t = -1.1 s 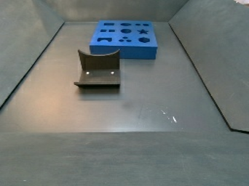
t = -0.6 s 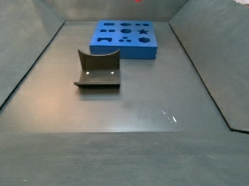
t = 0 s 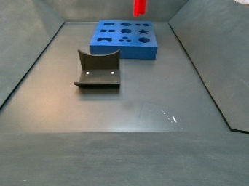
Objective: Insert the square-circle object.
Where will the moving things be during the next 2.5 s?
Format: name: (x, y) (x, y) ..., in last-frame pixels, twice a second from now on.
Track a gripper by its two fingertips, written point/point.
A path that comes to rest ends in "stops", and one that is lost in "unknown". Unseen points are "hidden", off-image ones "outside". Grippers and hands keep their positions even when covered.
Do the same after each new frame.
red two-pronged peg: (140, 5) (141, 5) (143, 7) (144, 9) (144, 11) (144, 15)
robot gripper: outside outside outside (145, 5)/(145, 4) (144, 9)/(144, 7) (145, 14)/(144, 12)

